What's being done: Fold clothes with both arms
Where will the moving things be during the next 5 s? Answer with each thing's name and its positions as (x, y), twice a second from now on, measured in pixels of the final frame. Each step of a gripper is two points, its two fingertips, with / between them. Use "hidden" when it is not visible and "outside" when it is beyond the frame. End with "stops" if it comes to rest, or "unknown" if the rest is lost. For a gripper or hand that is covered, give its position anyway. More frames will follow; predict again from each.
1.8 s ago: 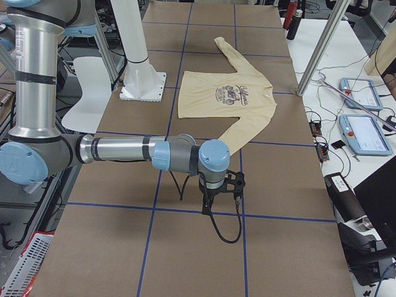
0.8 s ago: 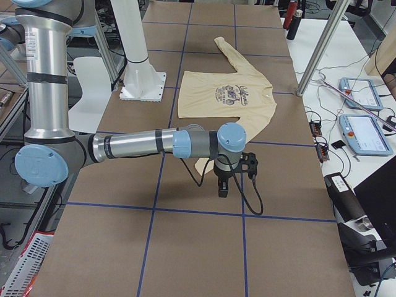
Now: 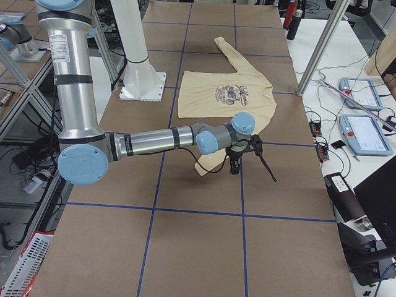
robot's right gripper: (228, 154)/(232, 171) (223, 149)/(224, 165) (208, 153)/(207, 169) (202, 158)/(201, 173) (202, 160)/(200, 175) (201, 163)/(200, 176) (204, 159)/(204, 165) (211, 151)/(211, 152) (234, 117)/(234, 117) (253, 84)/(253, 85) (259, 66)/(259, 67)

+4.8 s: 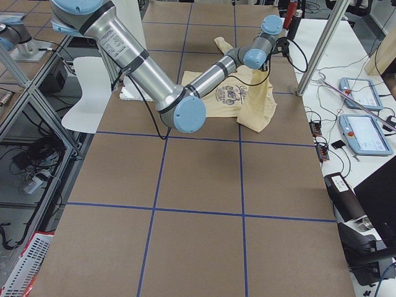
robot's right gripper: (259, 70)/(259, 71) (257, 68)/(257, 69) (254, 70)/(254, 70) (251, 76)/(251, 76) (250, 67)/(253, 76) (251, 70)/(253, 81) (252, 76)/(254, 86) (253, 83)/(254, 90) (254, 80)/(255, 84) (252, 79)/(252, 79) (248, 72)/(248, 73)

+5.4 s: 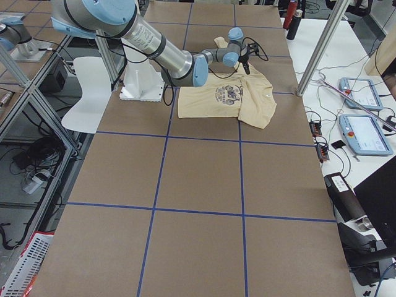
robot's left gripper: (243, 3)/(240, 6) (241, 7)/(239, 10) (229, 24)/(230, 29) (220, 38)/(221, 43) (218, 38)/(219, 44) (218, 37)/(218, 43) (219, 39)/(220, 42) (220, 40)/(220, 41) (222, 39)/(222, 40) (239, 33)/(239, 33) (242, 33)/(242, 33)
robot's right gripper: (247, 68)/(248, 74) (248, 63)/(250, 73) (251, 68)/(252, 79) (249, 77)/(250, 88) (249, 76)/(250, 88) (249, 77)/(250, 88) (249, 78)/(250, 89) (249, 80)/(250, 91) (248, 85)/(249, 97) (245, 106)/(248, 119) (242, 122)/(246, 135)

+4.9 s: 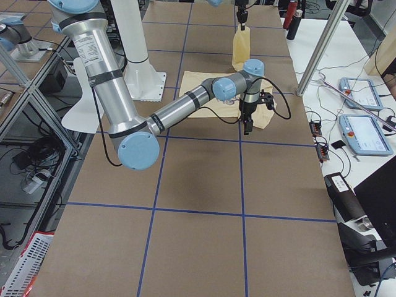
robot's left gripper: (242, 31)/(243, 31) (244, 48)/(244, 48) (248, 56)/(248, 56) (244, 72)/(244, 73) (235, 89)/(235, 89) (231, 92)/(232, 93) (231, 90)/(232, 91) (227, 76)/(229, 77) (216, 52)/(216, 53) (214, 45)/(213, 46) (214, 45)/(213, 46)
robot's right gripper: (242, 121)/(246, 134) (242, 124)/(245, 137) (242, 124)/(245, 138) (242, 125)/(245, 138) (242, 125)/(246, 139) (243, 125)/(247, 138) (245, 122)/(248, 136) (234, 106)/(236, 119) (210, 97)/(210, 110) (192, 104)/(192, 116) (182, 107)/(181, 119)

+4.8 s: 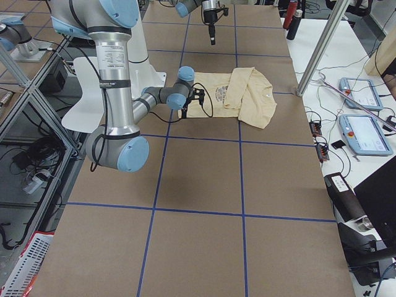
robot's left gripper: (214, 45)/(213, 46) (214, 45)/(213, 46) (214, 45)/(213, 46) (214, 45)/(214, 46) (214, 45)/(214, 46) (213, 46)/(213, 48) (201, 57)/(201, 61) (193, 65)/(193, 71) (192, 67)/(192, 74) (189, 69)/(189, 75) (188, 70)/(187, 75)
robot's right gripper: (185, 105)/(184, 118) (180, 109)/(180, 120) (180, 111)/(179, 121) (179, 114)/(179, 119) (179, 114)/(179, 115) (179, 111)/(179, 111) (182, 111)/(182, 111) stops

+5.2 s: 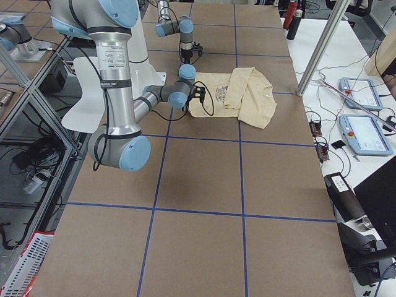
yellow long-sleeved shirt: (230, 97) (229, 96) (229, 95) (229, 95) (226, 95) (227, 94) (232, 94) (236, 94) (240, 93) stops
robot's left gripper: (188, 71)/(187, 75) (187, 72)/(187, 75) (184, 72)/(184, 72) (182, 65)/(181, 65) (180, 64)/(180, 64) (182, 62)/(182, 62) (202, 51)/(202, 51) (223, 40)/(223, 40) (234, 44)/(234, 45) (241, 52)/(241, 52) (251, 59)/(251, 59)
robot's right gripper: (185, 109)/(185, 110) (185, 109)/(185, 110) (186, 109)/(186, 109) (183, 109)/(183, 109) (169, 103)/(169, 103) (174, 105)/(173, 105) (202, 98)/(202, 99) (227, 90)/(227, 90) (247, 89)/(247, 89) (260, 94)/(260, 94) (263, 97)/(263, 97)

